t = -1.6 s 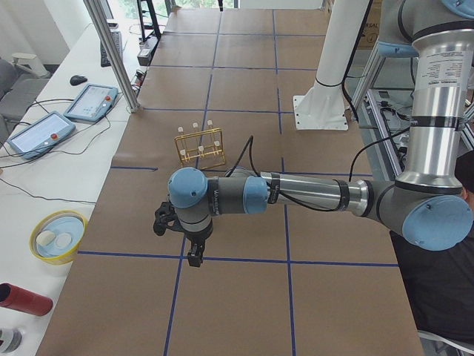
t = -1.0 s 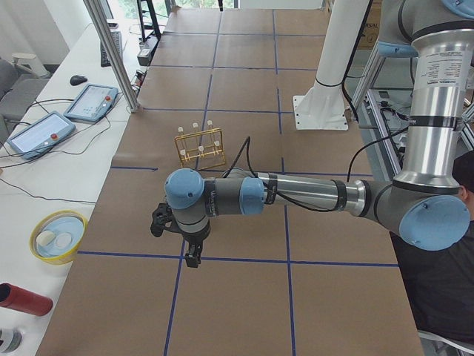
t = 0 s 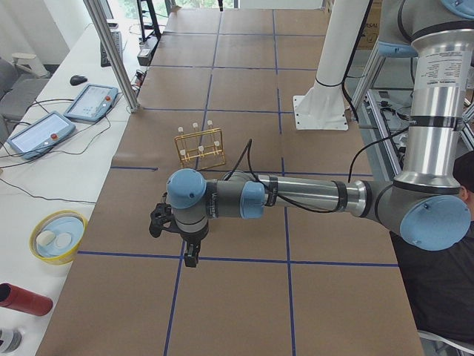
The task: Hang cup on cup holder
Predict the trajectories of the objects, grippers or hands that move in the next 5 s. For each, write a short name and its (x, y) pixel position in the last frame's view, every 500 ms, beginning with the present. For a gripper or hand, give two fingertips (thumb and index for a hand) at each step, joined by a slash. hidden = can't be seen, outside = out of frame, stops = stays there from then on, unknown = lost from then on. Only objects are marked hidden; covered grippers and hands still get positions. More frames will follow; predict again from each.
robot's left gripper: (195, 261)/(201, 233) (192, 258)/(199, 231) (185, 247)/(193, 221) (179, 232)/(187, 208) (175, 218)/(183, 195) (168, 202)/(176, 181) (179, 184)/(184, 165) (191, 184)/(194, 166) (201, 193)/(201, 174) (209, 204)/(207, 186) (213, 210)/(210, 192)

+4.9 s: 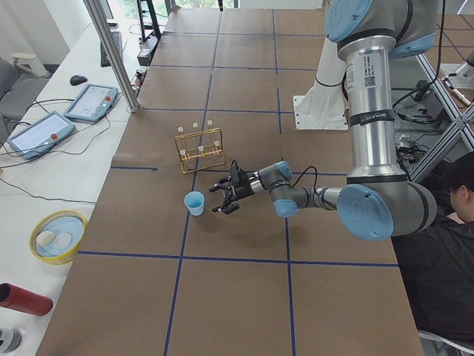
light blue cup: (195, 203) (195, 203) (195, 203) (195, 203) (194, 203) (192, 202) (192, 202) (192, 202) (192, 200) (192, 192) (191, 184)
seated person's hand: outside outside (417, 207)/(416, 202) (410, 205)/(411, 200) (405, 206)/(407, 200) (401, 208)/(404, 201) (401, 208)/(404, 201) (401, 208)/(404, 201) (401, 208)/(404, 201) (404, 207)/(406, 200) (406, 207)/(408, 199)
robot's left gripper: (212, 210)/(210, 192) (213, 212)/(210, 194) (205, 212)/(203, 193) (199, 213)/(196, 195) (196, 214)/(193, 196) (191, 216)/(188, 198) (190, 217)/(187, 199) (192, 218)/(189, 200) (192, 217)/(189, 200) (190, 214)/(188, 201) (188, 202)/(186, 189)

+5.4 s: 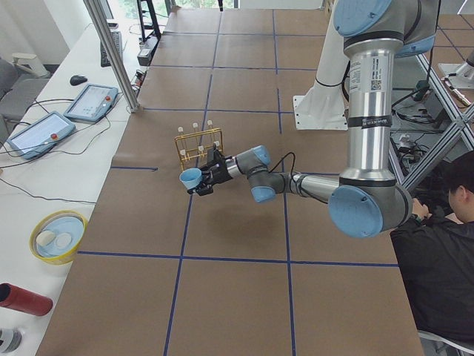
light blue cup: (191, 179) (193, 165) (196, 152) (201, 141) (207, 137) (212, 136) (215, 138) (217, 141) (219, 142) (220, 142) (217, 146)
robot's left gripper: (188, 193)/(189, 181) (189, 173)/(196, 168) (189, 151)/(197, 156) (187, 139)/(193, 153) (201, 126)/(203, 143) (205, 126)/(207, 143) (207, 132)/(208, 147) (209, 135)/(210, 150) (211, 135)/(211, 151) stops

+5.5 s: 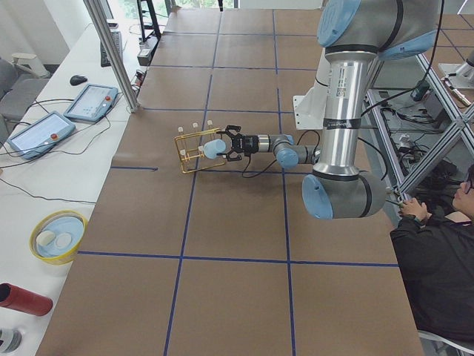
seated person's hand: (399, 206)/(404, 200) (399, 206)/(404, 200) (407, 198)/(411, 191) (417, 190)/(419, 182) outside outside outside outside outside outside outside
robot's left gripper: (216, 134)/(216, 154) (216, 134)/(217, 154) (216, 131)/(217, 151) (218, 129)/(218, 151) (220, 135)/(218, 156) (219, 153)/(219, 159) (222, 167)/(222, 156) (228, 167)/(228, 149) (217, 163)/(222, 147) (208, 173)/(218, 158) (196, 201)/(211, 187)

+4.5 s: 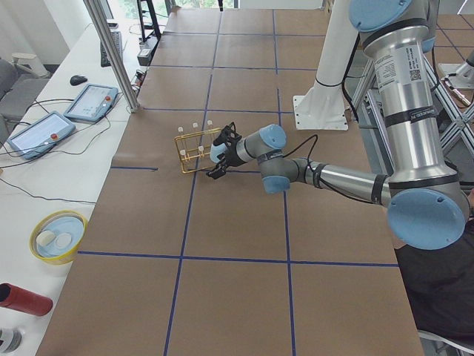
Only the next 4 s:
robot's left gripper: (208, 175)/(218, 160) (195, 203)/(210, 189) (176, 227)/(195, 212) (177, 236)/(196, 219) (185, 242)/(203, 224) (187, 246)/(204, 227) (194, 255)/(210, 234) (207, 263)/(219, 239) (209, 263)/(218, 236)

